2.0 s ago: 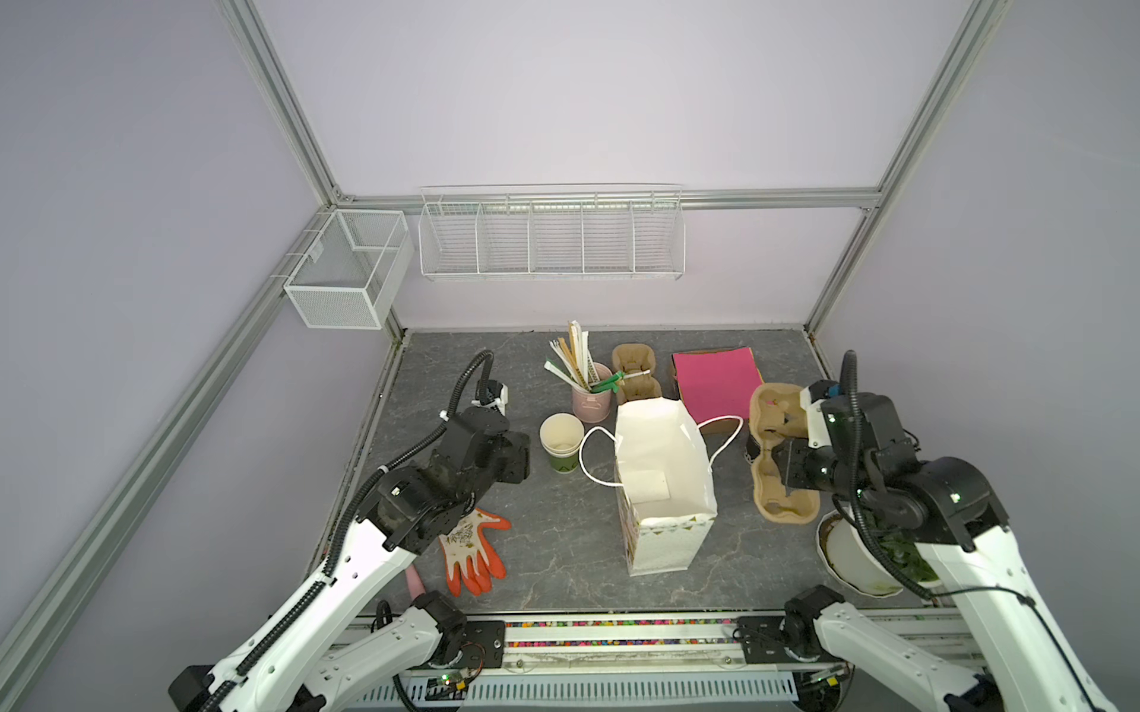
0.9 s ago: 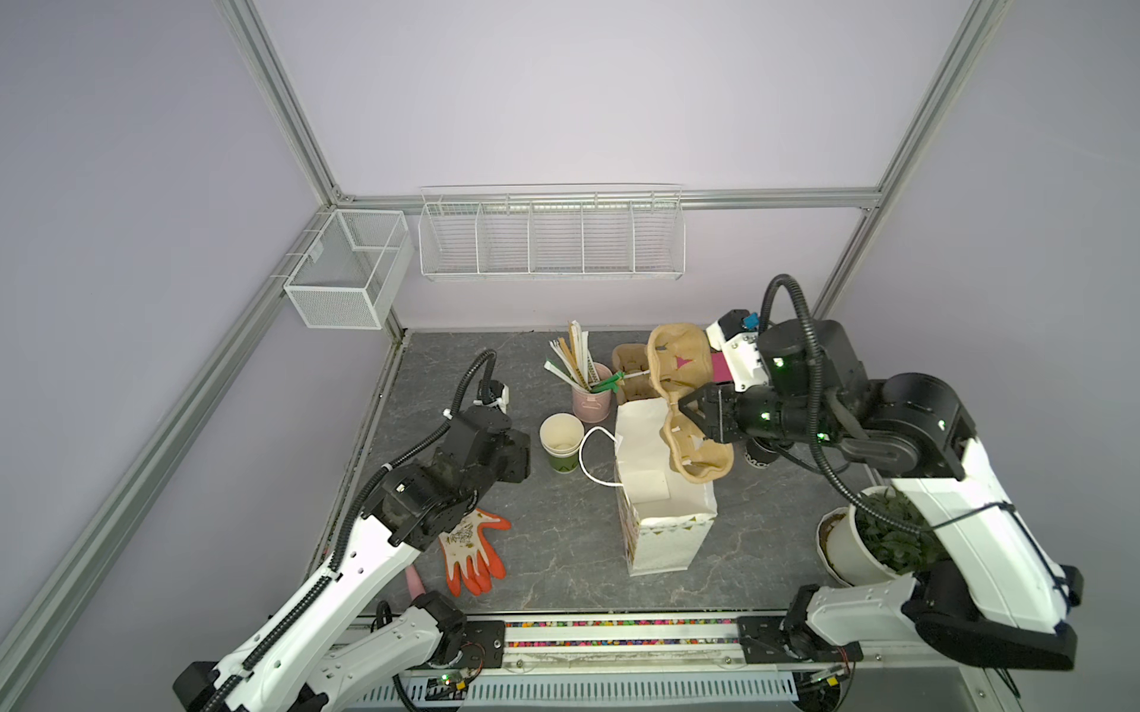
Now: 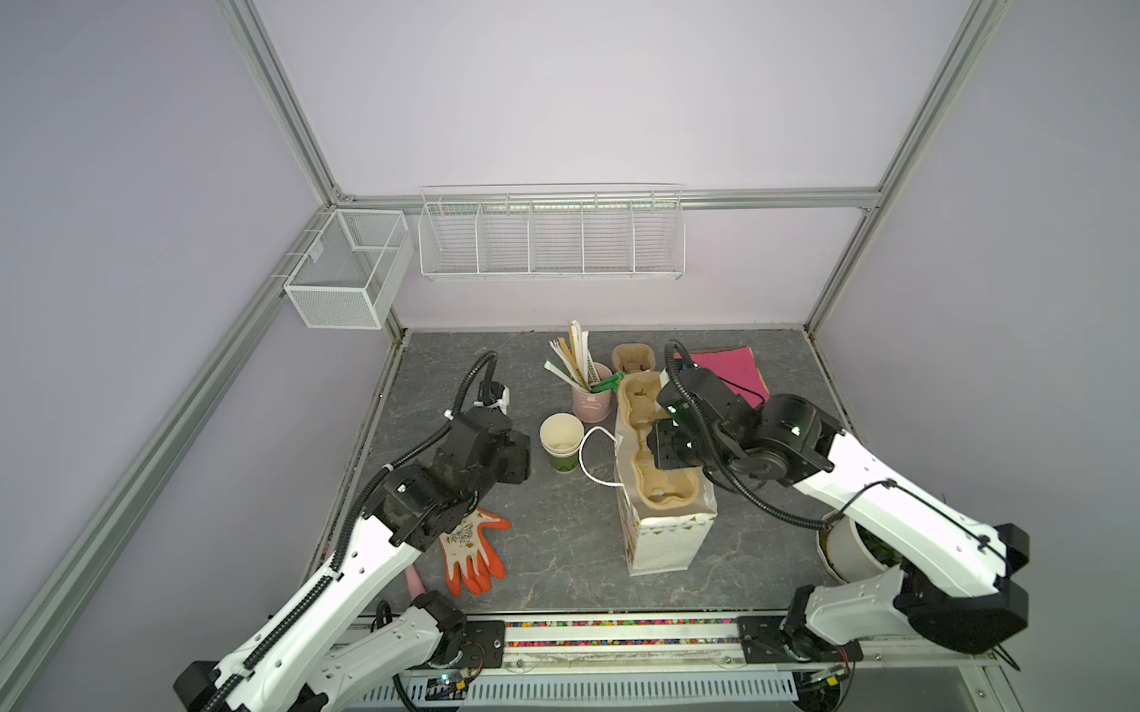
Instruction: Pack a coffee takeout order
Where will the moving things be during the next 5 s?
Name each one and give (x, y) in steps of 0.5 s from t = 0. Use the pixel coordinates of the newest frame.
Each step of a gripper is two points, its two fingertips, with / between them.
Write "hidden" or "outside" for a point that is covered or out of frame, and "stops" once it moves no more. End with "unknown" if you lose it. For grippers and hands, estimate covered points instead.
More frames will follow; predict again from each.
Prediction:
brown pulp cup carrier: (657, 441) (662, 454) (666, 465) (668, 475) (662, 486) (658, 492) (655, 489) (656, 480) (657, 471) stops
white paper bag with handles: (664, 484) (664, 484) (664, 486) (664, 490) (662, 492) (659, 496) (658, 488) (662, 476) (664, 465) (665, 459) (667, 456)
robot's right gripper: (649, 441)/(663, 440) (656, 454)/(671, 453) (650, 468)/(665, 466) (655, 482)/(668, 480) (644, 495)/(657, 491) (643, 511)/(657, 508) (645, 503)/(659, 500) (649, 495)/(663, 492) (652, 486)/(666, 483) (652, 476)/(666, 474) (650, 472)/(670, 469)

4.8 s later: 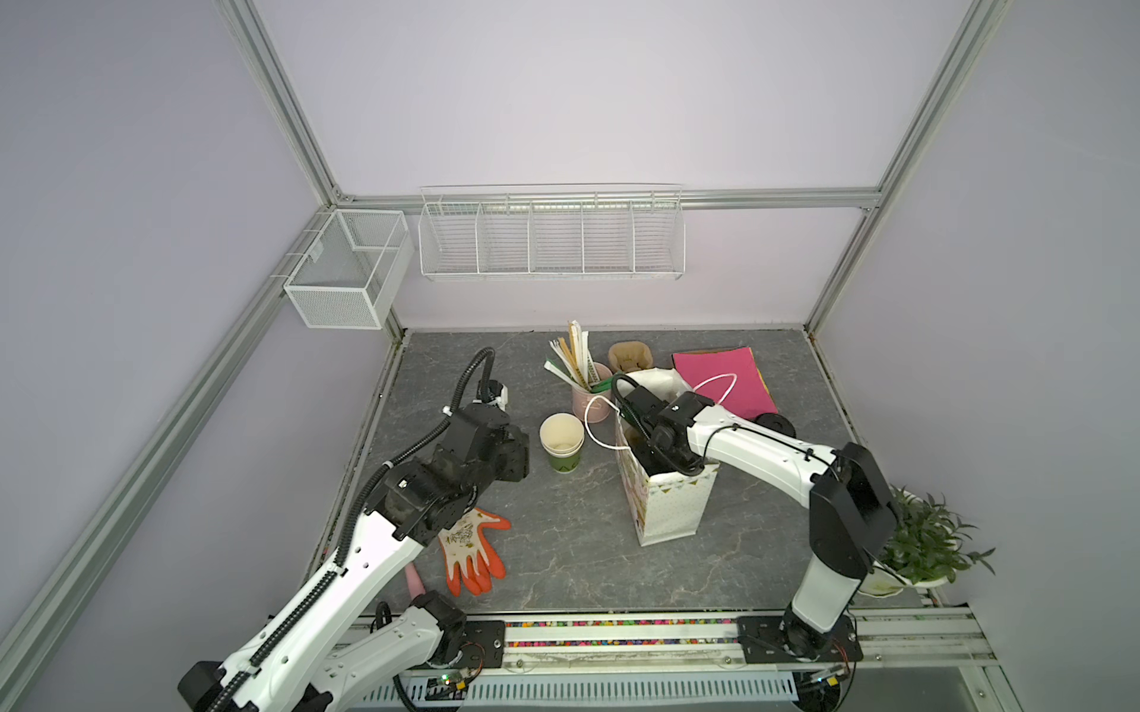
robot's right gripper: (652, 474)/(667, 471) (647, 468)/(676, 464) (641, 450)/(684, 445) (645, 430)/(692, 423) (667, 395)/(713, 388) (754, 381)/(804, 394) (778, 401)/(823, 425) (773, 406)/(815, 428) (764, 410)/(804, 431) (753, 417)/(793, 434) (752, 423)/(796, 439)

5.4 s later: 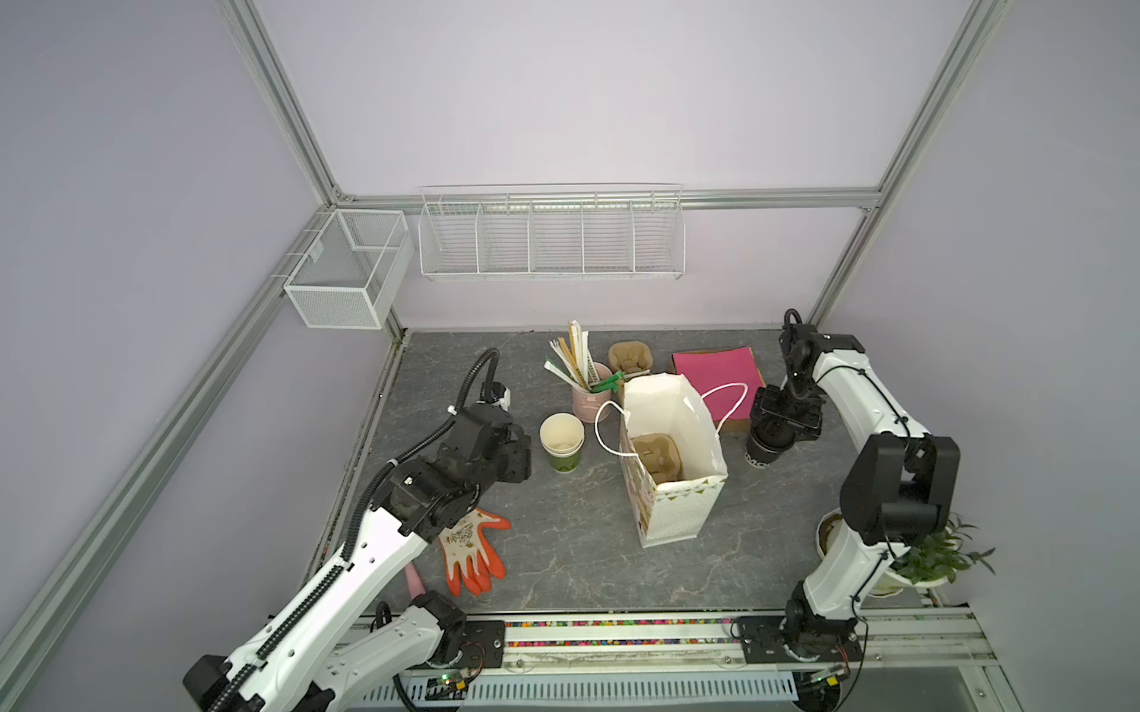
black lidded coffee cup: (769, 440) (769, 440) (772, 437) (787, 425) (805, 398) (784, 376) (730, 380) (681, 405) (669, 435) (671, 455) (669, 462)
robot's right gripper: (755, 425)/(794, 439) (758, 426)/(790, 438) (763, 427)/(795, 439) (779, 416)/(813, 429) (805, 395)/(842, 410) (799, 378)/(830, 390) (741, 380)/(769, 381) (681, 411)/(717, 403) (660, 439)/(697, 427) (662, 458)/(697, 444) (659, 467)/(694, 457)

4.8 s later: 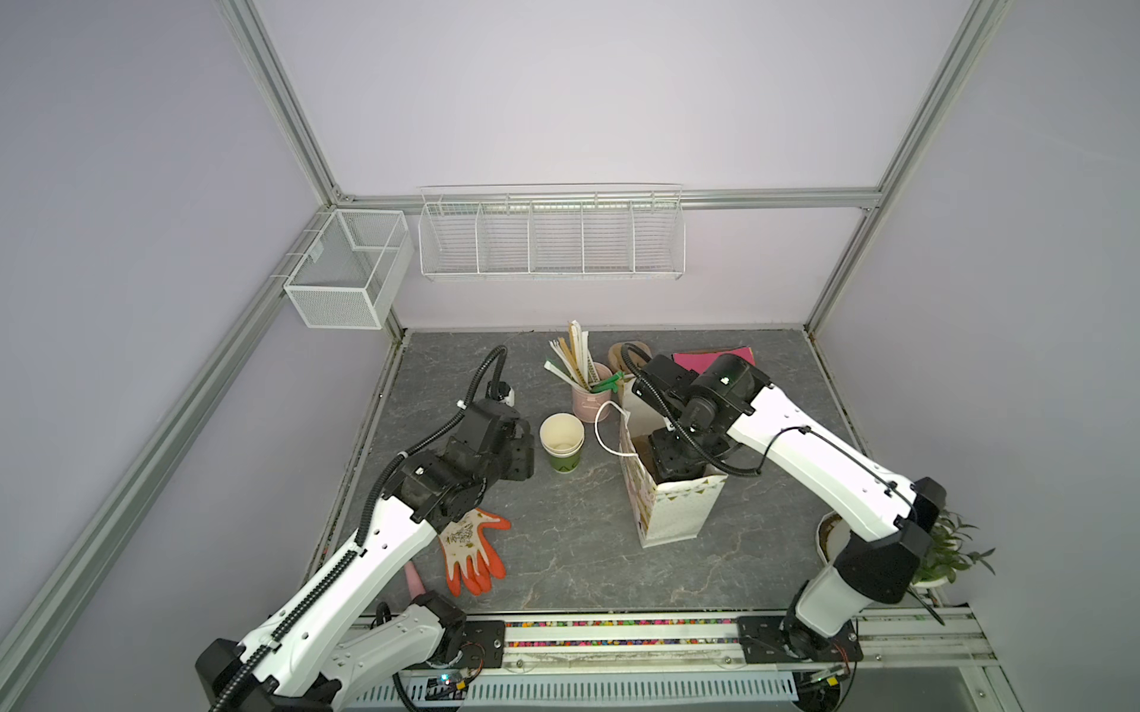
black lidded coffee cup: (670, 461) (668, 465) (668, 468) (668, 472) (668, 475) (669, 478) stops
robot's right gripper: (664, 466)/(699, 455) (656, 468)/(691, 461) (656, 478)/(690, 470) (655, 484)/(688, 477) (656, 491)/(689, 485) (657, 494)/(690, 489) (657, 495)/(691, 490) (657, 499)/(691, 494) stops

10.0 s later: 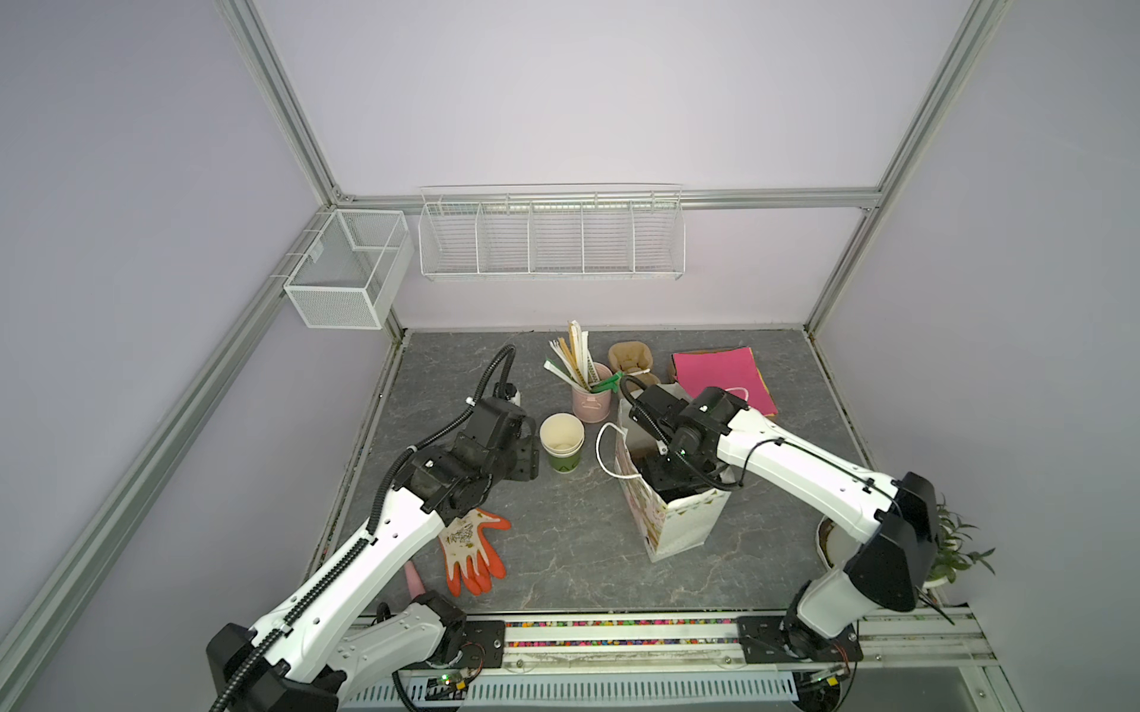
robot's left gripper: (500, 444)/(536, 448) (501, 445)/(536, 449) (512, 427)/(548, 429) (525, 373)/(549, 368) (548, 368)/(556, 366) (551, 367)/(552, 367) (555, 349)/(556, 349) (556, 337)/(557, 337) (562, 342)/(563, 342) stops
robot's right gripper: (647, 492)/(691, 483) (644, 459)/(688, 451) (645, 418)/(690, 408) (705, 429)/(751, 416) (721, 456)/(765, 442) (720, 457)/(764, 443) (718, 456)/(761, 443) (712, 458)/(755, 445) (704, 461)/(746, 448) stops

